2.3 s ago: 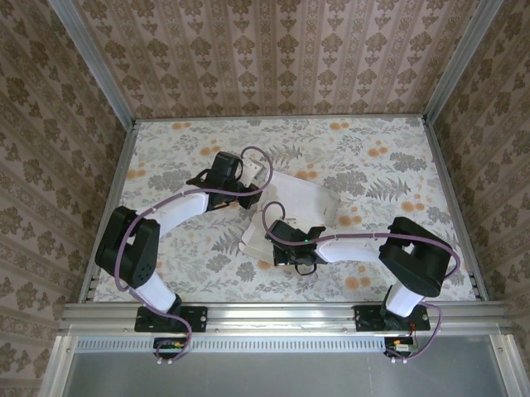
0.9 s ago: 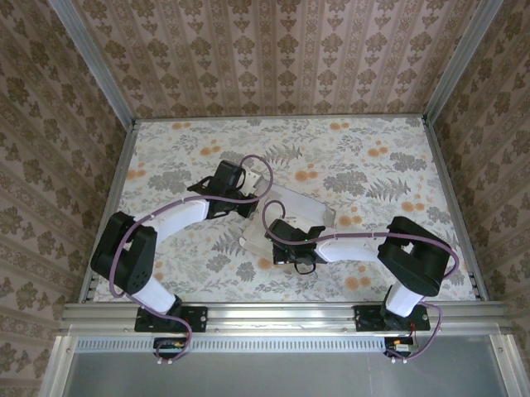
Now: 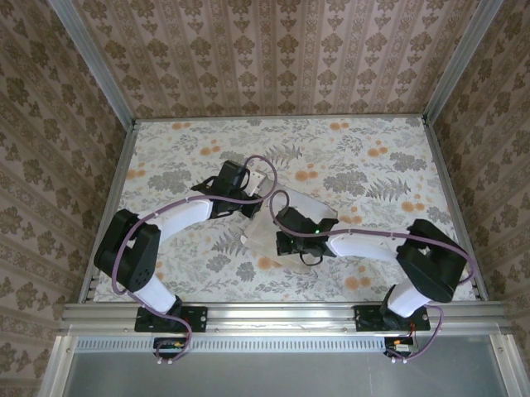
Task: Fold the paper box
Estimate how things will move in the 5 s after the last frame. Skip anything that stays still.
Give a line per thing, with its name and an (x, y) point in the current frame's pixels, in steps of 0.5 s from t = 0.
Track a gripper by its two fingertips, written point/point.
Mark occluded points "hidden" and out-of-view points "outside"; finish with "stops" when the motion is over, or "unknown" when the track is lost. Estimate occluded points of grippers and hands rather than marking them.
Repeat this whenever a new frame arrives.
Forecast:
robot's left gripper: (260, 204)/(260, 204) (261, 203)/(261, 203) (261, 203)/(261, 203) (261, 203)/(261, 203) (261, 203)/(261, 203) (261, 203)/(261, 203) (261, 203)/(261, 203) (261, 203)/(261, 203) (260, 204)/(261, 205) (246, 207)/(250, 208) (248, 201)/(253, 204)
robot's right gripper: (282, 242)/(283, 242) (294, 196)/(298, 196) (285, 173)/(297, 176) (273, 173)/(286, 176) (270, 176)/(283, 178) (267, 175)/(280, 178) (265, 179)/(278, 182) stops

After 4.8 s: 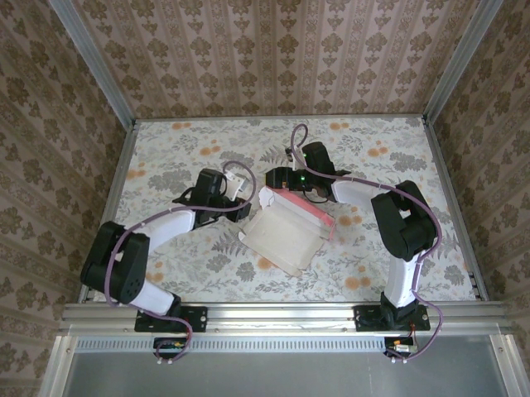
pink and white paper box: (287, 230) (287, 230) (287, 230) (287, 231) (286, 232) (286, 231) (288, 229) (279, 223) (265, 220) stops
robot's left gripper: (245, 204)/(249, 206) (252, 198)/(257, 201) (258, 196)/(262, 200) (265, 193)/(269, 197) (271, 193)/(273, 195) (274, 193)/(274, 193) (274, 190)/(274, 190) (258, 191)/(258, 191) (233, 193)/(234, 193) (219, 204)/(227, 205) (221, 210)/(235, 212)
robot's right gripper: (265, 180)/(279, 181) (265, 180)/(279, 181) (265, 180)/(279, 181) (266, 180)/(278, 181) (267, 179)/(277, 180) (269, 177)/(278, 179) (271, 176)/(281, 178) (288, 164)/(298, 171) (309, 186)/(320, 191) (313, 207)/(325, 211) (298, 222)/(311, 224)

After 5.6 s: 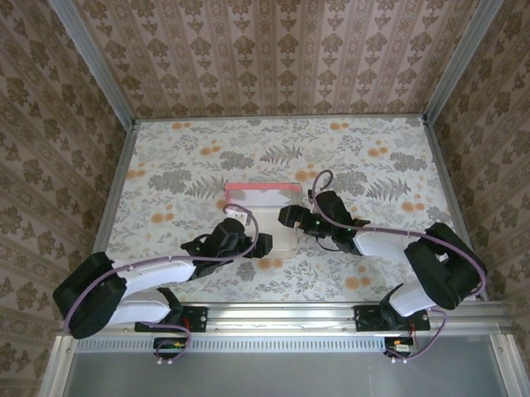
robot's left gripper: (243, 234)/(268, 238) (249, 235)/(275, 239) (248, 238)/(274, 243) (247, 240)/(273, 245) (247, 241)/(273, 245) (248, 240)/(274, 245) (248, 240)/(275, 245) stops
robot's right gripper: (280, 215)/(297, 221) (277, 204)/(293, 210) (279, 196)/(296, 201) (282, 196)/(300, 200) (283, 198)/(300, 202) (279, 196)/(295, 200) (275, 198)/(290, 201) (269, 198)/(284, 201) (276, 205)/(292, 206) (297, 202)/(313, 202) (296, 176)/(306, 176)

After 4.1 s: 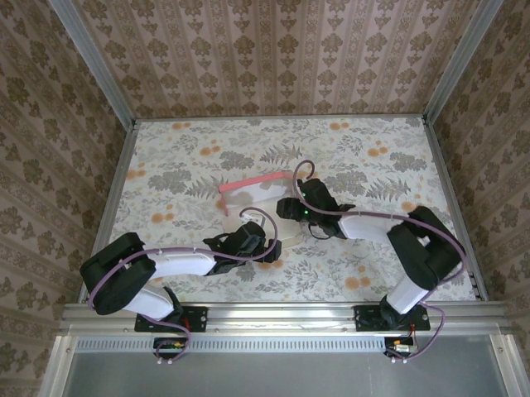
pink and white paper box: (260, 213) (260, 213) (260, 213) (260, 213) (260, 213) (258, 213) (258, 213) (258, 213) (258, 213) (257, 216) (248, 227)
robot's left gripper: (249, 240)/(276, 245) (252, 237)/(279, 244) (251, 239)/(278, 247) (250, 240)/(277, 248) (249, 242)/(275, 250) (248, 242)/(275, 250) (248, 242)/(275, 249) (248, 241)/(275, 249) (248, 241)/(275, 249) (251, 227)/(277, 233) (208, 198)/(234, 196)
robot's right gripper: (279, 207)/(295, 208) (300, 195)/(315, 195) (295, 178)/(305, 177) (291, 178)/(300, 177) (289, 176)/(295, 175) (287, 180)/(288, 180) (287, 183)/(288, 183) (285, 187)/(285, 187) (284, 188)/(284, 188) (283, 189)/(283, 188) (268, 189)/(268, 189)

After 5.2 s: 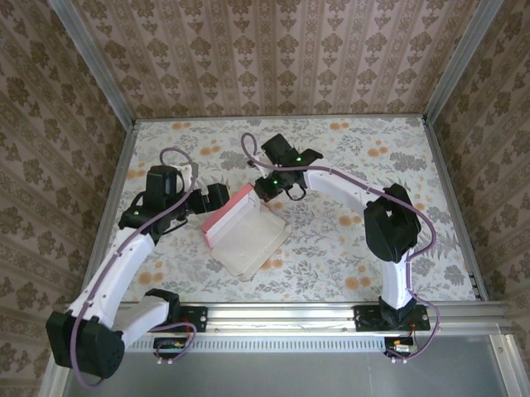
robot's left gripper: (202, 198)/(227, 193) (214, 191)/(234, 186) (225, 192)/(242, 187) (227, 192)/(243, 188) (225, 192)/(241, 187) (225, 191)/(241, 187) (225, 192)/(241, 187) (225, 192)/(241, 187) (225, 192)/(241, 187) (228, 191)/(242, 186) (233, 194)/(244, 189)
robot's right gripper: (258, 193)/(259, 193) (250, 198)/(250, 198) (249, 198)/(250, 198) (249, 198)/(250, 198) (249, 202)/(255, 199) (267, 183)/(284, 178) (267, 189)/(288, 176) (258, 198)/(274, 183) (249, 201)/(261, 188) (241, 198)/(251, 187) (238, 198)/(246, 189)

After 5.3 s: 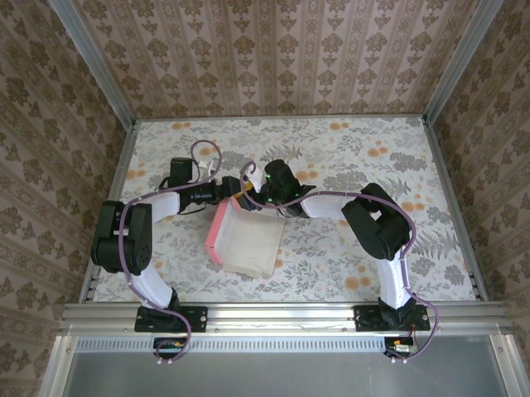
robot's left gripper: (234, 193)/(245, 187) (227, 187)/(242, 181) (202, 191)/(221, 186) (207, 194)/(226, 188) (219, 194)/(235, 189) (232, 191)/(244, 187) (251, 192)/(261, 190) (235, 183)/(248, 182) (221, 198)/(238, 198) (225, 215)/(244, 220) (249, 252)/(267, 263)
robot's right gripper: (236, 198)/(244, 189) (236, 197)/(243, 189) (236, 198)/(243, 189) (236, 198)/(243, 189) (237, 203)/(244, 195) (239, 204)/(245, 196) (255, 207)/(262, 199) (259, 211)/(265, 203) (262, 187)/(266, 184) (257, 188)/(261, 186) (254, 189)/(259, 187)

